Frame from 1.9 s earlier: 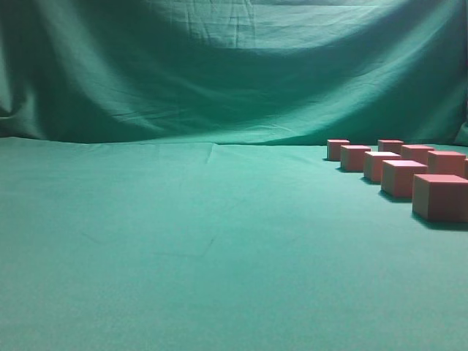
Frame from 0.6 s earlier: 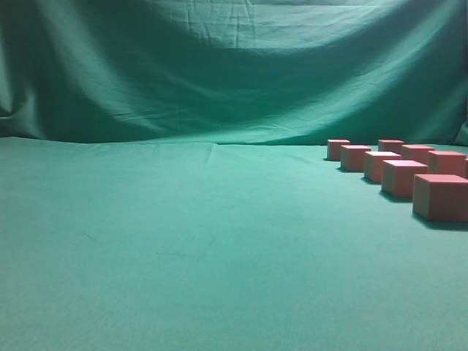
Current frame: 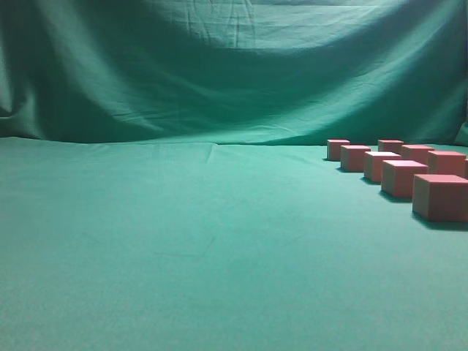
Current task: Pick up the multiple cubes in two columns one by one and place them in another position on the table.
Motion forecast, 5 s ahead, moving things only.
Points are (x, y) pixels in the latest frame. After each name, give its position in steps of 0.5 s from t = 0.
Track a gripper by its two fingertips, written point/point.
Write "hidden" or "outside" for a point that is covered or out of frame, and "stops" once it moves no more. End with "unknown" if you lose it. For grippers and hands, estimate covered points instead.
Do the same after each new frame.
pink cube: (443, 197) (443, 197) (443, 197) (443, 197) (443, 197) (444, 177) (448, 131) (334, 59) (298, 116) (287, 136) (286, 153)
black robot gripper: outside outside outside (423, 139)/(467, 135) (401, 183)/(466, 171) (397, 191)/(464, 177) (414, 151)/(462, 144) (309, 73)/(342, 65) (278, 129)/(306, 122) (269, 149)/(296, 143) (269, 165)/(295, 158)

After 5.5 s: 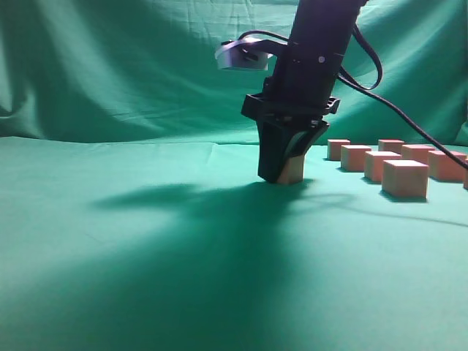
black robot gripper: (268, 181)/(294, 173) (257, 178)/(294, 168) (251, 119)/(290, 114) outside outside outside outside outside outside outside (239, 50)/(259, 45)

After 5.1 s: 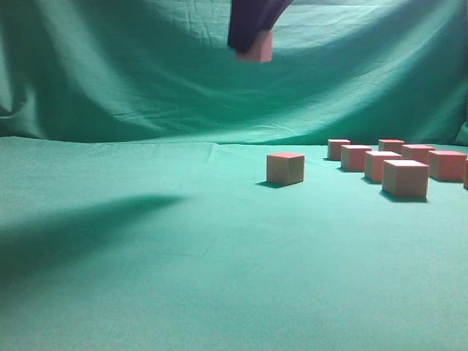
pink cube: (254, 46) (241, 114) (240, 143) (243, 147) (239, 156) (241, 162) stops
black robot gripper: (239, 50)/(259, 45) (229, 123)/(245, 116) (228, 154)/(245, 147) (232, 157)/(248, 151) (228, 166)/(245, 159) (230, 167)/(247, 160) (226, 142)/(247, 132) (222, 118)/(248, 104) outside outside (433, 99)/(467, 95)

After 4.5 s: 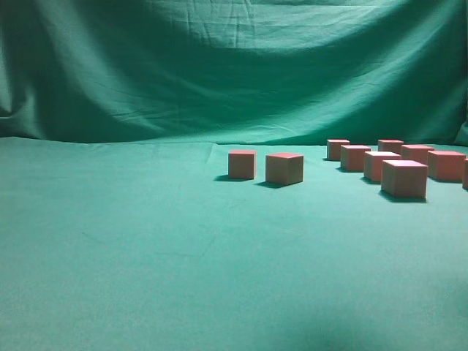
pink cube: (404, 178) (404, 178) (404, 178) (400, 172) (410, 176) (403, 176) (371, 107) (225, 46) (188, 116) (186, 142) (190, 151)
black robot gripper: outside (433, 99)/(467, 95) (397, 168)/(450, 172) (387, 170)/(438, 174) (379, 163)/(427, 165) (388, 178)/(422, 175) (358, 108)/(390, 105) (217, 48)/(234, 44) (186, 121)/(192, 115) (187, 150)/(187, 142) (191, 159)/(191, 152)

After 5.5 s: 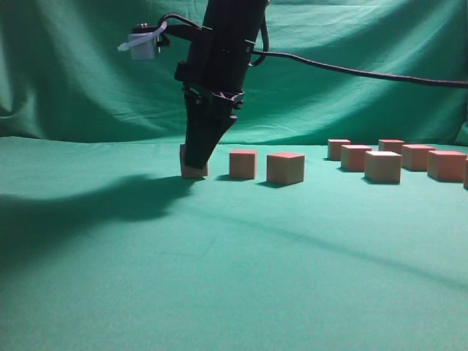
pink cube: (467, 175) (467, 175) (467, 175) (467, 175) (467, 175) (467, 175) (467, 175) (467, 175) (465, 160) (460, 130) (454, 100)
black robot gripper: (195, 168)/(195, 161) (196, 170)/(197, 163) (197, 173)/(200, 165) (198, 174)/(201, 167) outside outside outside outside outside outside (437, 98)/(467, 95)

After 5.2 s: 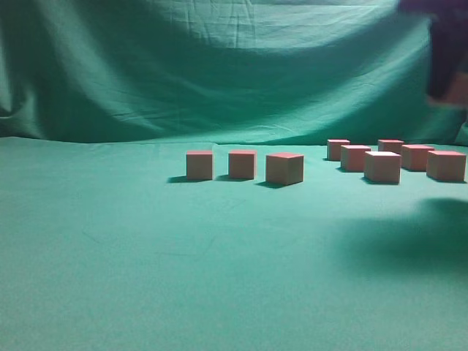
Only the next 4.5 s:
pink cube: (453, 90) (250, 76) (159, 101) (158, 152) (163, 166) (168, 170) stops
black robot gripper: (437, 98)/(467, 95) (227, 81)/(270, 89) (136, 106)/(180, 115) (138, 160)/(177, 162) (144, 175)/(182, 175) (149, 179)/(187, 178) (142, 182)/(189, 181) (120, 153)/(198, 151) outside outside

